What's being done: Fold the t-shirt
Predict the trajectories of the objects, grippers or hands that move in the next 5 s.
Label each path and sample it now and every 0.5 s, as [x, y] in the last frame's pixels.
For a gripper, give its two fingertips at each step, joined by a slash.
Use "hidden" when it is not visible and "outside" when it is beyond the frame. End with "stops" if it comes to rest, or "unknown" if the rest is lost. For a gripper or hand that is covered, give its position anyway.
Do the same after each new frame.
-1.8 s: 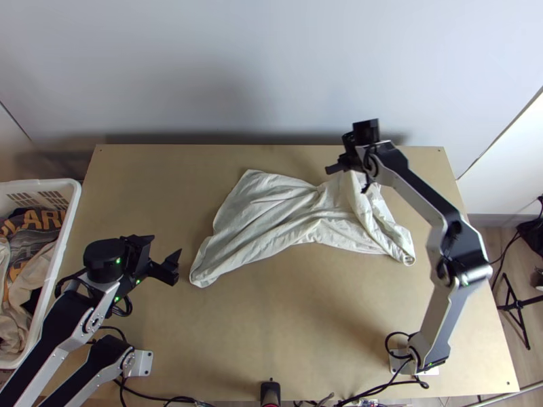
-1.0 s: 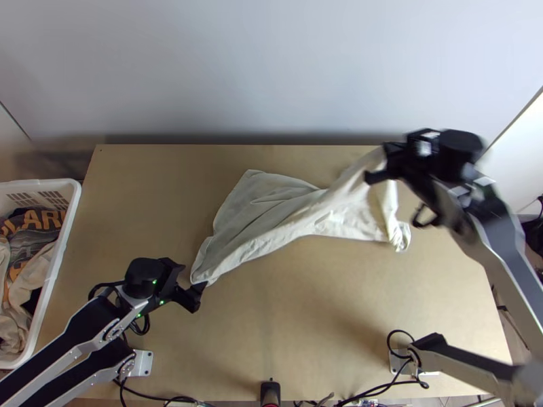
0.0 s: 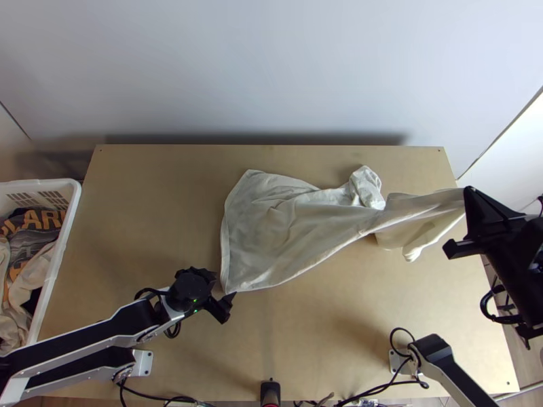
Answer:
cream t-shirt: [312, 222] [312, 221] [320, 216] [338, 207] [343, 186] [321, 177] [313, 205] [306, 233] [304, 261] [304, 280] [277, 257]
robot's left gripper: [216, 276]/[237, 296] [221, 288]/[242, 305] [230, 268]/[230, 268] [197, 214]/[197, 214] [152, 172]/[152, 172] [79, 121]/[79, 121] [50, 101]/[50, 101] [24, 142]/[24, 142] outside [85, 214]/[85, 214] [131, 187]/[131, 187]
robot's right gripper: [464, 184]/[464, 184] [465, 179]/[465, 179] [466, 173]/[467, 173] [482, 151]/[482, 151] [512, 88]/[512, 88] outside outside outside outside outside [389, 130]/[389, 130]

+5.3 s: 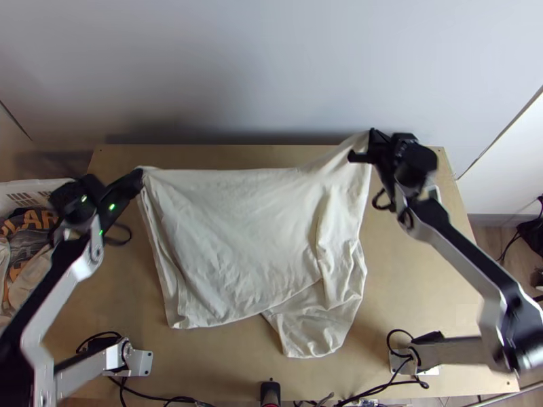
cream t-shirt: [261, 244] [265, 214] [265, 198] [266, 207] [267, 219] [266, 226] stops
robot's left gripper: [143, 169]/[143, 169] [160, 140]/[160, 140] [162, 136]/[162, 136] [168, 156]/[168, 156] [168, 190]/[168, 190] [164, 216]/[164, 216] [143, 237]/[164, 232] [159, 265]/[180, 261] [169, 261]/[190, 257] [169, 255]/[190, 251] [174, 251]/[186, 248]
robot's right gripper: [370, 125]/[370, 125] [366, 98]/[366, 98] [371, 91]/[371, 91] [377, 118]/[377, 118] [368, 157]/[369, 157] [342, 198]/[362, 193] [336, 227]/[367, 217] [335, 254]/[364, 245] [325, 275]/[351, 268] [312, 299]/[336, 291] [300, 295]/[315, 290]

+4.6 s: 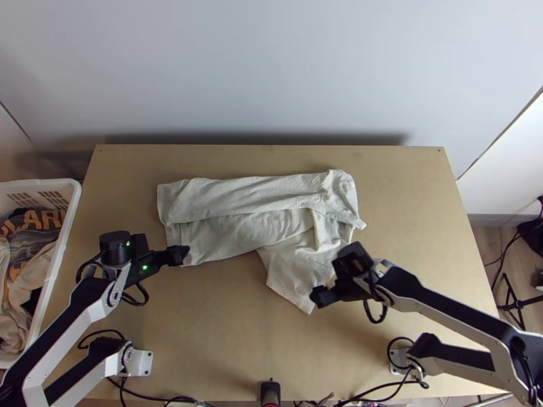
cream t-shirt: [266, 226] [266, 226] [266, 225] [266, 225] [266, 225] [266, 224] [266, 222] [264, 214] [259, 206] [258, 202] [258, 201]
robot's left gripper: [169, 254]/[190, 249] [178, 251]/[182, 250] [191, 264]/[191, 264] [183, 262]/[194, 261] [182, 257]/[195, 257] [178, 257]/[195, 258] [182, 253]/[182, 253] [170, 232]/[170, 232] [163, 210]/[163, 210] [162, 201]/[162, 201] [161, 213]/[161, 213]
robot's right gripper: [308, 298]/[332, 291] [304, 292]/[310, 289] [308, 283]/[309, 283] [310, 282]/[311, 281] [310, 281]/[311, 281] [311, 280]/[312, 279] [313, 276]/[315, 275] [315, 249]/[316, 249] [316, 206]/[317, 206] [326, 182]/[327, 182] [343, 187]/[344, 187]

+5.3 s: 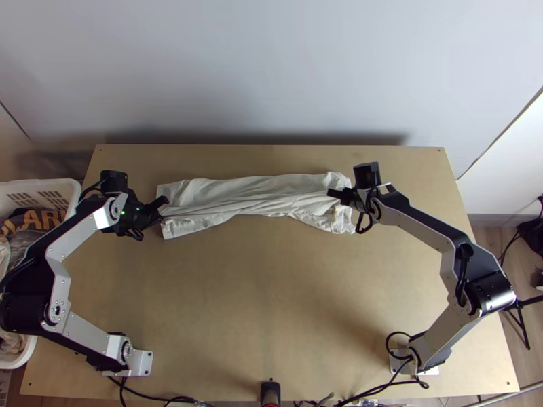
cream t-shirt: [257, 202] [257, 202] [257, 202] [257, 202] [257, 202] [259, 202] [251, 207] [224, 218] [232, 218] [245, 215] [256, 212]
robot's left gripper: [161, 220]/[161, 220] [154, 226]/[165, 218] [144, 224]/[164, 209] [148, 221]/[165, 204] [167, 219]/[183, 203] [188, 213]/[193, 208] [174, 210]/[175, 209] [139, 232]/[139, 232] [172, 232]/[173, 232] [202, 221]/[203, 221] [237, 207]/[238, 207]
robot's right gripper: [346, 195]/[347, 195] [337, 202]/[356, 207] [328, 206]/[357, 209] [332, 197]/[362, 201] [342, 192]/[372, 197] [349, 191]/[379, 198] [354, 193]/[384, 201] [354, 194]/[384, 201] [355, 196]/[384, 203] [359, 200]/[389, 208] [363, 210]/[391, 218]

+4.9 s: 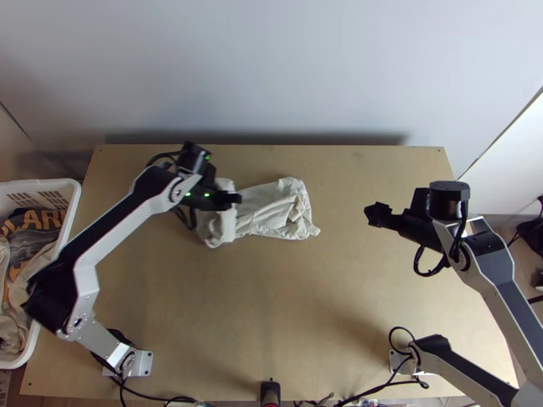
cream t-shirt: [255, 213] [263, 210] [269, 209] [272, 209] [274, 211] [275, 211] [275, 211] [275, 211] [275, 211] [275, 211] [287, 208]
robot's left gripper: [229, 208]/[230, 208] [269, 205]/[270, 205] [285, 203]/[304, 202] [303, 185]/[325, 173] [282, 160]/[305, 146] [214, 171]/[239, 164] [168, 193]/[193, 184] [134, 204]/[159, 193] [113, 211]/[136, 198] [96, 216]/[119, 204] [91, 220]/[114, 207]
robot's right gripper: [362, 208]/[391, 216] [367, 217]/[395, 226] [370, 228]/[396, 237] [367, 230]/[393, 240] [359, 229]/[385, 238] [321, 216]/[349, 217] [284, 244]/[309, 221] [258, 254]/[271, 224] [251, 256]/[258, 227] [252, 234]/[259, 208] [267, 211]/[268, 209]

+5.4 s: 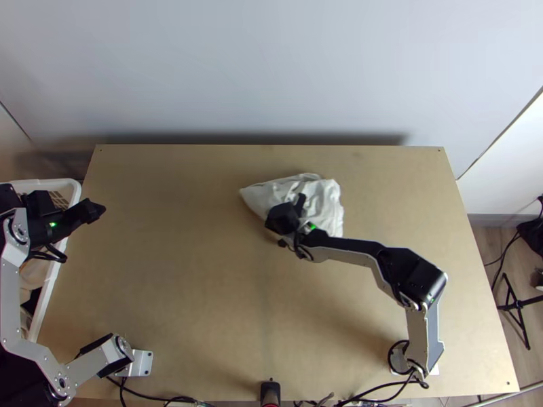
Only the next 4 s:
cream t-shirt: [297, 205] [352, 192] [400, 181] [428, 182] [431, 183] [434, 183] stops
robot's left gripper: [84, 222]/[107, 209] [81, 222]/[105, 208] [84, 222]/[107, 209] [86, 227]/[109, 213] [91, 231]/[114, 217] [96, 235]/[118, 220] [94, 236]/[116, 221] [100, 230]/[123, 218] [107, 230]/[130, 220]
robot's right gripper: [289, 206]/[290, 204] [345, 184]/[346, 183] [397, 170]/[398, 169] [430, 170]/[431, 170] [455, 160]/[457, 159] [427, 165]/[431, 164] [387, 175]/[415, 169] [362, 170]/[392, 173] [409, 182]/[439, 195]

